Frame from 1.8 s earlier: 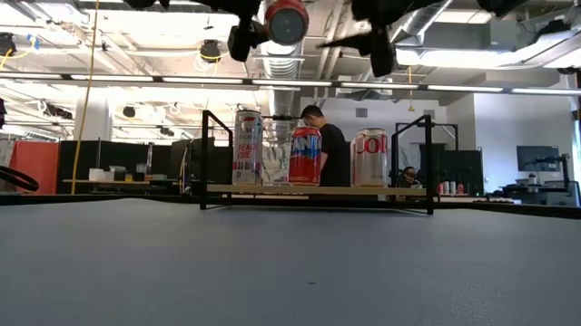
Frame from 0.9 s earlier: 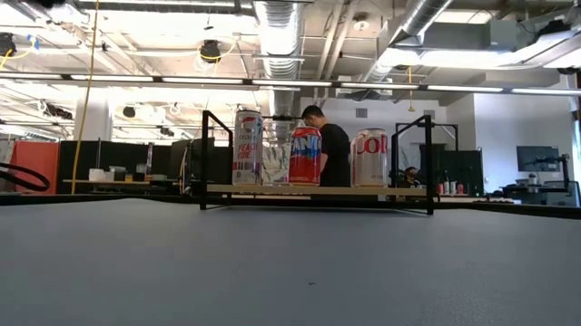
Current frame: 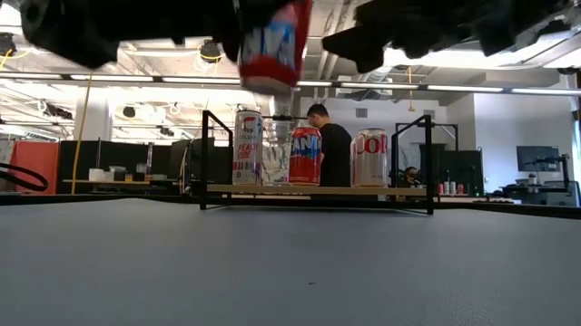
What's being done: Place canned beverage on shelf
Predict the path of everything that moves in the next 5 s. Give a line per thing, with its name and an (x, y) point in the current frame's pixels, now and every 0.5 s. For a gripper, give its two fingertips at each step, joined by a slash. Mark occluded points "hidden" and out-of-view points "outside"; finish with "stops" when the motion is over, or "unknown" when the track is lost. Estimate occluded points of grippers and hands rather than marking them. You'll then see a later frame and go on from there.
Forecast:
red Fanta can: (276, 38) (321, 152) (329, 161) (320, 163) (310, 165) (307, 166) (299, 164) (282, 167) (266, 179) (251, 191) (245, 191)
robot's left gripper: (304, 16)/outside (342, 125)/(363, 122) (348, 139)/(373, 136) (348, 111)/(374, 111) (330, 79)/(351, 69) (320, 88)/(321, 87) (285, 141)/(285, 141) (233, 130)/(233, 130) (212, 133)/(212, 133) (214, 163)/(214, 163) (215, 166)/(215, 166)
robot's right gripper: (357, 12)/(325, 40) outside/(369, 2) outside/(374, 13) (413, 22)/(373, 42) (413, 23)/(373, 43) (417, 31)/(376, 49) (422, 42)/(380, 59) (423, 43)/(381, 60) (417, 63)/(382, 76) (318, 167)/(304, 158) (291, 191)/(291, 176)

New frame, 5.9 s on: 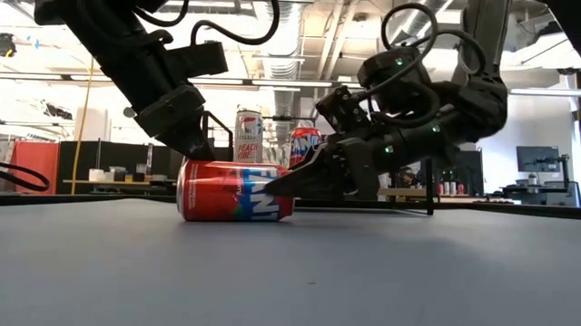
red Fanta can: (236, 191) (234, 191) (233, 191) (254, 174) (282, 152) (310, 130) (336, 134) (367, 143) (406, 142) (409, 145) (411, 148)
robot's left gripper: (213, 172)/(213, 172) (213, 172)/(213, 172) (213, 173)/(213, 173) (214, 173)/(214, 173) (260, 114)/(260, 114) (241, 131)/(241, 131) (227, 140)/(227, 140) (223, 141)/(223, 141) stops
robot's right gripper: (281, 223)/(279, 212) (285, 236)/(279, 225) (286, 244)/(279, 234) (291, 228)/(281, 219) (360, 145)/(339, 143) (343, 112)/(323, 100) (367, 138)/(341, 127) (387, 125)/(361, 116) (444, 116)/(404, 119) (442, 120)/(406, 124) (438, 121)/(403, 126)

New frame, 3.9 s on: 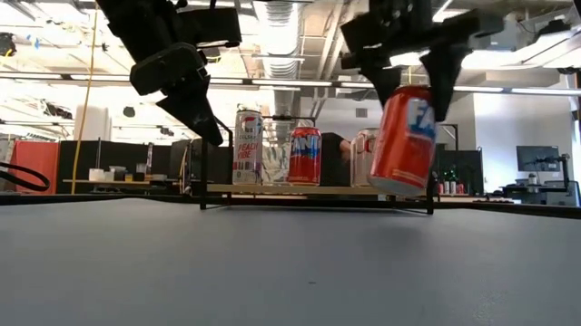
red Fanta can: (406, 141) (408, 144) (411, 147) (409, 148) (403, 156) (398, 168) stops
robot's left gripper: (222, 143)/(222, 143) (222, 143)/(222, 143) (222, 143)/(222, 143) (222, 143)/(222, 143) (220, 145)/(220, 145) (220, 145)/(220, 145) (271, 128)/(271, 128) (267, 41)/(267, 41) (202, 65)/(202, 65) (218, 52)/(218, 52) (217, 54)/(217, 54)
robot's right gripper: (438, 118)/(399, 120) (442, 119)/(403, 124) (438, 121)/(403, 126) (433, 121)/(400, 127) (435, 121)/(400, 127) (446, 108)/(410, 116) (474, 58)/(443, 73) (459, 57)/(432, 74) (426, 71)/(409, 86) (435, 91)/(416, 103) (425, 84)/(404, 96)

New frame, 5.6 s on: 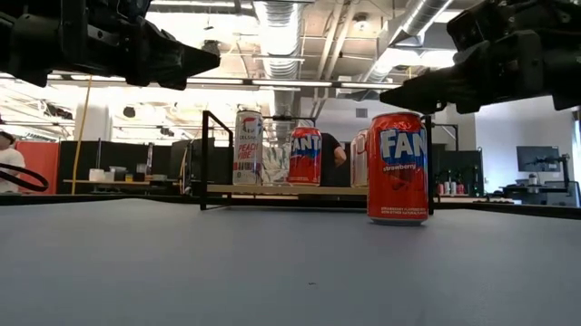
red Fanta can: (398, 168) (398, 168) (398, 168) (398, 168) (398, 168) (391, 160) (354, 141) (316, 129) (308, 146) (308, 150) (309, 151)
robot's left gripper: (216, 60)/(216, 60) (222, 71)/(222, 71) (219, 100)/(219, 100) (218, 100)/(218, 100) (188, 47)/(188, 47) (166, 62)/(166, 62) (163, 84)/(163, 84) (171, 68)/(171, 68) (164, 102)/(164, 102) stops
robot's right gripper: (404, 85)/(381, 96) (400, 97)/(380, 105) (401, 111)/(380, 122) (391, 138)/(370, 143) (388, 152)/(367, 154) (385, 148)/(367, 151) (327, 94)/(321, 97) (302, 112)/(303, 118) (291, 134)/(295, 138) (295, 137)/(299, 140) (296, 139)/(300, 143)

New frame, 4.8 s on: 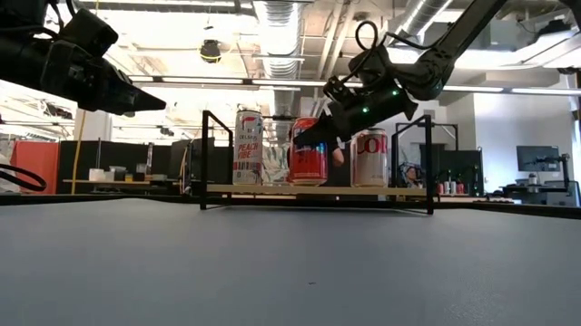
robot's left gripper: (164, 102)/(164, 102) (164, 102)/(164, 102) (164, 102)/(164, 102) (164, 102)/(164, 102) (164, 103)/(164, 103) (162, 109)/(162, 109) (161, 112)/(161, 112) (167, 83)/(167, 83) (157, 65)/(157, 65) (156, 78)/(156, 78) (156, 78)/(156, 78)
robot's right gripper: (295, 139)/(300, 142) (296, 139)/(300, 143) (295, 138)/(300, 142) (291, 127)/(296, 131) (287, 107)/(293, 113) (333, 30)/(328, 49) outside/(448, 32) (543, 66)/(537, 81) outside outside outside

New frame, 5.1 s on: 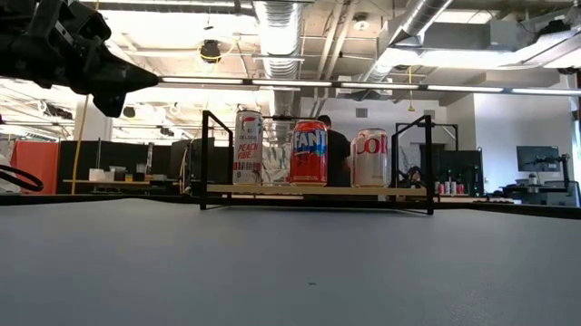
white Celsius can: hidden hidden hidden hidden hidden hidden hidden hidden (502, 112) (365, 91) (272, 113)
robot's left gripper: (156, 78)/(156, 78) (152, 97)/(152, 97) (139, 132)/(139, 132) stops
robot's right gripper: outside outside outside outside outside outside outside outside (527, 64)/(498, 77) (369, 43)/(352, 56) (285, 79)/(281, 85)

